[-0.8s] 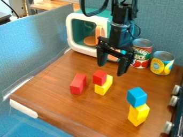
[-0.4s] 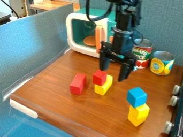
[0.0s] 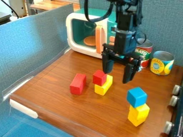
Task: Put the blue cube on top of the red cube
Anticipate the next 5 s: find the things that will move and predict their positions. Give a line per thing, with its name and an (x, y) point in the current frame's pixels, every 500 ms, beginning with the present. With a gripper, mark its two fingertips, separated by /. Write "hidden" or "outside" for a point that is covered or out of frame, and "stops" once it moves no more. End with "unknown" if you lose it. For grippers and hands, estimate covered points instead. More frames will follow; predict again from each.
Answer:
blue cube: (137, 97) (137, 97) (137, 97) (137, 97) (138, 99) (133, 92) (117, 75) (104, 67) (102, 68) (100, 69) (99, 70)
black robot gripper: (107, 73)/(126, 82) (118, 73)/(136, 85) (122, 81)/(137, 95) (126, 87)/(140, 102) (132, 90)/(143, 102) (129, 83)/(138, 93) (111, 67)/(122, 76) (98, 61)/(109, 68) (96, 63)/(106, 69) (94, 63)/(106, 69) (91, 64)/(106, 70)

